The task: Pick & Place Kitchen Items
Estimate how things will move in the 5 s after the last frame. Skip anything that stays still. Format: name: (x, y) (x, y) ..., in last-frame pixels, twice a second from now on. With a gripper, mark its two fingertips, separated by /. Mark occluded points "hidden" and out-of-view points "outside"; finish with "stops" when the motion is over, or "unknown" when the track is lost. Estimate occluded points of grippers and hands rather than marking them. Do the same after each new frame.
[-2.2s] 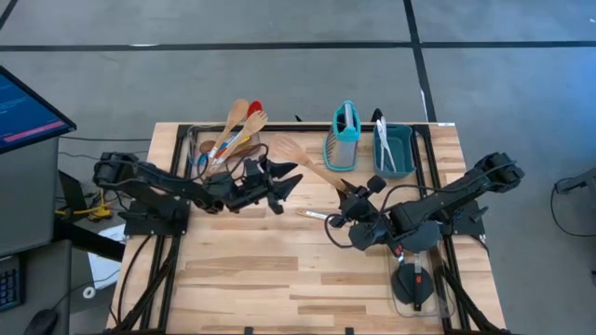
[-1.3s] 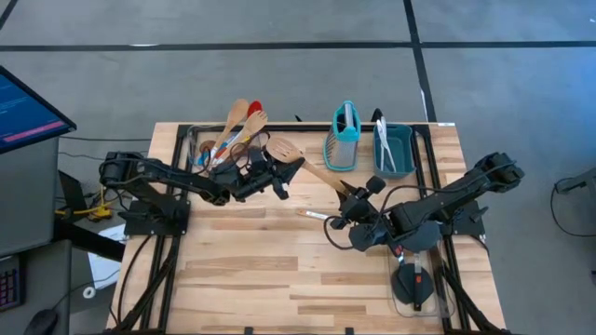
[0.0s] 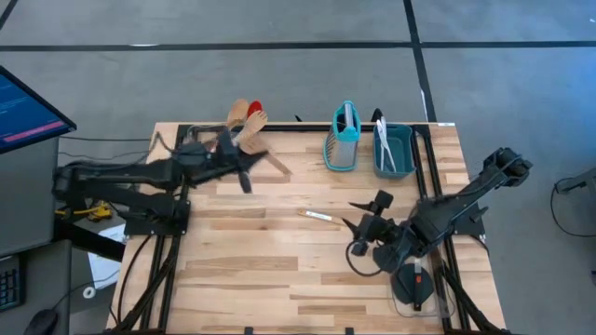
wooden slotted spoon: (259, 153) (233, 133) (221, 125) (221, 124) (223, 125) stops
robot's left gripper: (270, 151)/(270, 151) (242, 126)/(242, 126) (228, 113)/(228, 113) (225, 114)/(225, 114) (229, 120)/(229, 120) (228, 126)/(230, 128) (226, 116)/(232, 122) (225, 116)/(232, 122) (256, 167)/(258, 171) (271, 196)/(271, 197) (297, 216)/(297, 216)
robot's right gripper: (342, 217)/(349, 203) (344, 217)/(349, 207) (343, 213)/(347, 205) (344, 209)/(348, 202) (348, 211)/(353, 204) (348, 210)/(353, 203) (348, 212)/(353, 205) (348, 212)/(353, 205) (345, 214)/(349, 208) (335, 223)/(336, 221) (335, 229)/(335, 229)

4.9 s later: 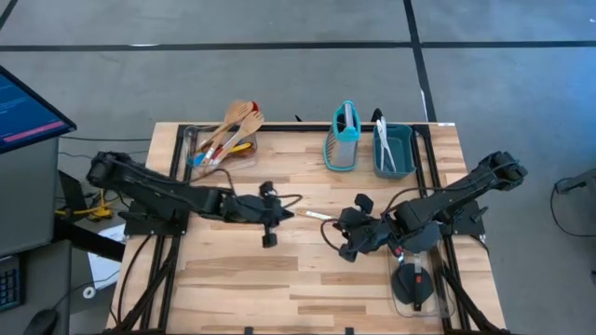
wooden fork with white label: (337, 221) (337, 221) (337, 221) (339, 221) (337, 221) (312, 217) (295, 214) (293, 214) stops
robot's left gripper: (293, 214)/(293, 214) (311, 210)/(311, 210) (308, 213)/(308, 213) (308, 213)/(308, 213) (303, 214)/(303, 214) (281, 210)/(281, 210) (256, 210)/(256, 210) (261, 207)/(261, 207) (261, 212)/(261, 212) (268, 210)/(268, 210) (276, 204)/(276, 204)
robot's right gripper: (333, 225)/(333, 225) (341, 244)/(341, 244) (341, 244)/(341, 244) (341, 243)/(341, 243) (341, 243)/(341, 243) (341, 243)/(341, 243) (340, 240)/(340, 240) (334, 229)/(334, 229) (318, 238)/(318, 238) (303, 234)/(303, 234) (301, 230)/(301, 230)

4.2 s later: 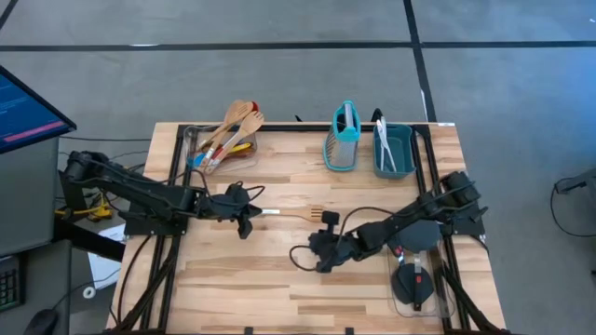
wooden fork with white label: (289, 213) (290, 213) (291, 212) (292, 212) (292, 212) (292, 214) (294, 220) (295, 225) stops
robot's left gripper: (262, 211)/(262, 211) (273, 204)/(273, 205) (278, 205)/(278, 205) (279, 207)/(279, 207) (276, 202)/(276, 202) (280, 208)/(280, 208) (280, 219)/(280, 219) (281, 221)/(281, 221) (281, 227)/(281, 227) (266, 240)/(266, 240) (260, 251)/(260, 251)
robot's right gripper: (310, 238)/(310, 238) (301, 232)/(301, 232) (300, 228)/(300, 228) (301, 215)/(301, 215) (302, 214)/(302, 214) (300, 211)/(300, 211) (294, 209)/(294, 209) (296, 229)/(296, 229) (298, 230)/(298, 230) (306, 222)/(306, 222) (312, 202)/(312, 202)

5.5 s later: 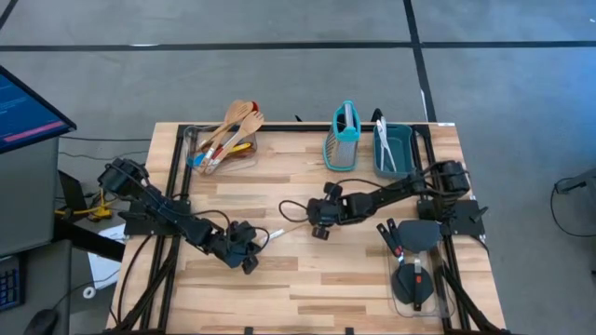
wooden fork with white label: (292, 228) (286, 242) (284, 249) (285, 248) (287, 247) (292, 241) (294, 234) (293, 229) stops
robot's left gripper: (260, 247)/(260, 247) (260, 243)/(260, 243) (266, 246)/(266, 246) (273, 253)/(273, 253) (278, 255)/(278, 255) (293, 250)/(293, 251) (296, 249)/(296, 249) (296, 252)/(296, 252) (296, 252)/(296, 252) (299, 251)/(299, 251) (300, 249)/(300, 249)
robot's right gripper: (315, 211)/(315, 211) (317, 236)/(317, 236) (307, 248)/(307, 248) (314, 237)/(314, 237) (324, 243)/(324, 243) (317, 257)/(317, 257) (310, 253)/(310, 253) (308, 240)/(308, 240) (306, 238)/(306, 238) (312, 232)/(312, 232) (311, 239)/(311, 239)

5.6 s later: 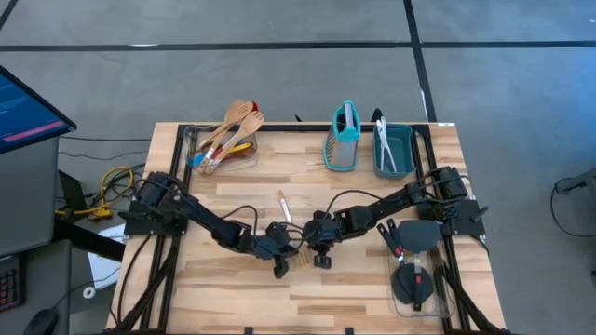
wooden fork with white label: (292, 229) (292, 229) (292, 230) (293, 231) (293, 229) (292, 227) (294, 229) (295, 231) (295, 231) (295, 231) (307, 242)
robot's left gripper: (299, 251)/(299, 251) (293, 249)/(293, 249) (293, 250)/(293, 250) (293, 249)/(293, 249) (294, 249)/(294, 249) (295, 250)/(295, 250) (295, 250)/(295, 250) (292, 250)/(292, 250) (286, 250)/(286, 250) (285, 255)/(285, 255) (284, 259)/(284, 260)
robot's right gripper: (309, 249)/(309, 249) (308, 248)/(308, 248) (307, 247)/(307, 247) (302, 253)/(302, 253) (304, 244)/(304, 244) (308, 238)/(308, 238) (302, 253)/(302, 253) (299, 251)/(299, 251) (304, 250)/(304, 250) (307, 255)/(307, 255) (304, 265)/(304, 265)

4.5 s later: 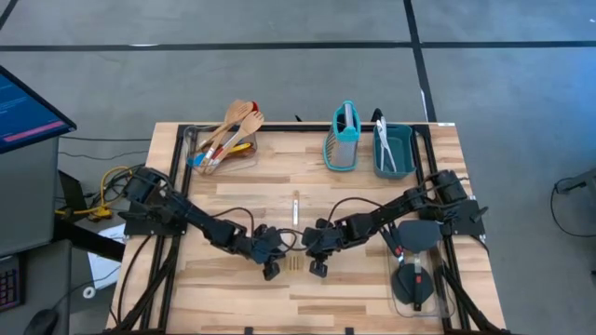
wooden fork with white label: (295, 231) (307, 242) (312, 247) (309, 245) (307, 249) (305, 253) (303, 254) (303, 253) (303, 251) (302, 249) (299, 226)
robot's left gripper: (285, 255)/(285, 255) (284, 259)/(284, 260) (285, 260)/(285, 260) (285, 260)/(285, 261) (285, 260)/(285, 260) (295, 265)/(295, 266) stops
robot's right gripper: (307, 255)/(307, 255) (304, 265)/(304, 265) (290, 265)/(290, 265) (296, 268)/(296, 268) (311, 279)/(311, 279) (306, 278)/(306, 278) (298, 274)/(298, 274) (296, 271)/(296, 271) (290, 267)/(290, 267) (291, 261)/(291, 261) (290, 260)/(290, 260)

